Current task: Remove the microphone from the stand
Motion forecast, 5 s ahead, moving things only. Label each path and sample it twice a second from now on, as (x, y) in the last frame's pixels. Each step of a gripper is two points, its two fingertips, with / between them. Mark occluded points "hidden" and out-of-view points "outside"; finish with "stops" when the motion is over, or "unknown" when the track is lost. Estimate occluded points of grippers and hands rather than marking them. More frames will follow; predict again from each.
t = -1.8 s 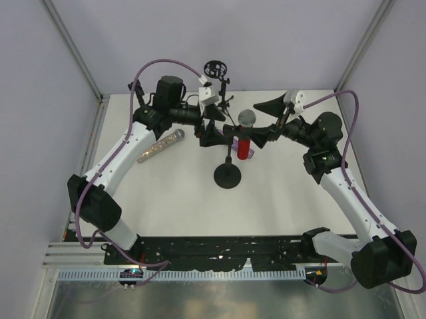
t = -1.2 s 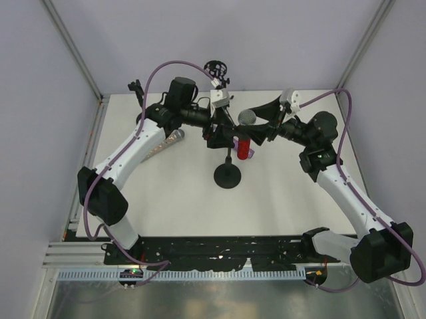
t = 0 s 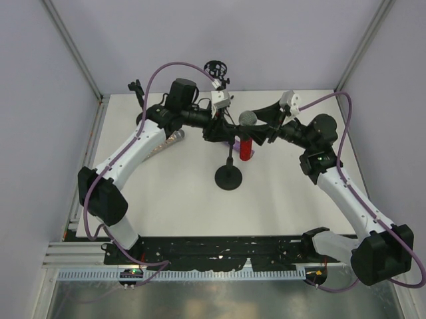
red microphone: (246, 136) (258, 129) (267, 123) (268, 122) (280, 115) (297, 124) (304, 133) (296, 138) (298, 139) stops
robot's left gripper: (233, 133)/(235, 139) (233, 132)/(235, 139) (234, 132)/(235, 139) (232, 126)/(236, 146) (215, 121)/(221, 143) (171, 137)/(184, 156) (163, 146)/(177, 166) (161, 148)/(174, 168) (144, 148)/(157, 166) (144, 146)/(157, 163) (149, 147)/(161, 167)
robot's right gripper: (240, 126)/(247, 113) (252, 119)/(262, 106) (262, 111)/(273, 100) (262, 111)/(274, 100) (271, 102)/(285, 94) (294, 109)/(307, 102) (289, 119)/(299, 110) (277, 135)/(285, 125) (273, 131)/(285, 115) (275, 123)/(288, 108) (284, 123)/(300, 110)

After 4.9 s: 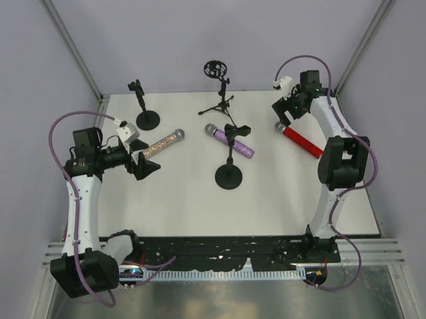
black round-base microphone stand: (230, 159) (230, 159) (230, 159) (230, 159) (230, 159) (231, 156) (230, 146) (226, 124) (221, 133) (221, 136) (220, 137)
robot's left gripper: (149, 146)/(160, 165) (173, 151)/(181, 174) (186, 146)/(195, 165) (184, 144)/(194, 164) (184, 144)/(194, 164) (184, 145)/(194, 164) (184, 145)/(194, 164) (198, 128)/(206, 154) (214, 145)/(219, 166) (218, 155)/(220, 164) (219, 161)/(220, 163)
robot's right gripper: (283, 123)/(298, 110) (269, 139)/(284, 126) (237, 162)/(247, 142) (229, 163)/(240, 146) (225, 165)/(235, 151) (228, 161)/(231, 156) (226, 156)/(230, 151) (218, 129)/(221, 124) (214, 145)/(216, 140) (215, 146)/(217, 141) (214, 151)/(219, 137)

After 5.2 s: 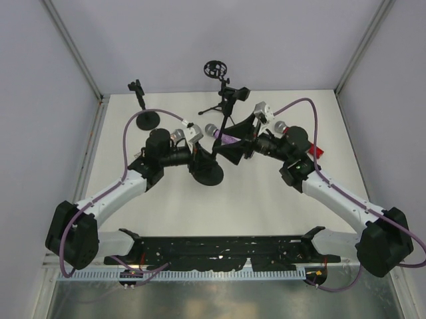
black round-base microphone stand: (220, 138) (217, 137) (217, 137) (217, 138) (216, 140) (216, 143) (216, 148) (211, 151) (211, 153) (212, 156) (212, 157)
robot's left gripper: (217, 160)/(218, 162) (214, 159)/(216, 161) (214, 159)/(216, 161) (214, 158)/(215, 160) (215, 160)/(216, 162) (217, 167)/(217, 170) (216, 169)/(216, 172) (214, 163)/(214, 166) (214, 161)/(214, 164) (216, 165)/(216, 168) (216, 165)/(217, 169)
robot's right gripper: (215, 147)/(222, 130) (213, 140)/(223, 130) (208, 144)/(216, 136) (210, 142)/(213, 139) (209, 143)/(212, 139) (209, 151)/(210, 145) (218, 154)/(219, 137) (223, 158)/(224, 138) (220, 159)/(221, 137) (209, 159)/(210, 144) (209, 155)/(209, 149)

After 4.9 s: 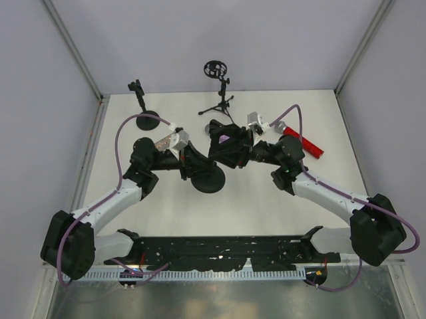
black round-base microphone stand: (212, 157) (215, 158) (236, 135) (292, 112) (305, 107) (313, 103) (317, 99) (318, 101) stops
robot's left gripper: (216, 165)/(217, 168) (216, 155)/(217, 178) (195, 135)/(204, 156) (172, 123)/(188, 144) (161, 136)/(179, 156) (162, 141)/(178, 161) (162, 142)/(177, 162) (163, 141)/(178, 161) (163, 141)/(178, 161) (153, 138)/(172, 154) (128, 142)/(153, 155)
robot's right gripper: (209, 155)/(209, 149) (210, 156)/(210, 150) (232, 132)/(234, 127) (291, 104)/(297, 103) (319, 89)/(325, 90) (320, 92)/(326, 93) (318, 92)/(324, 93) (314, 92)/(326, 93) (308, 94)/(328, 97) (316, 107)/(340, 109) (314, 138)/(342, 135)

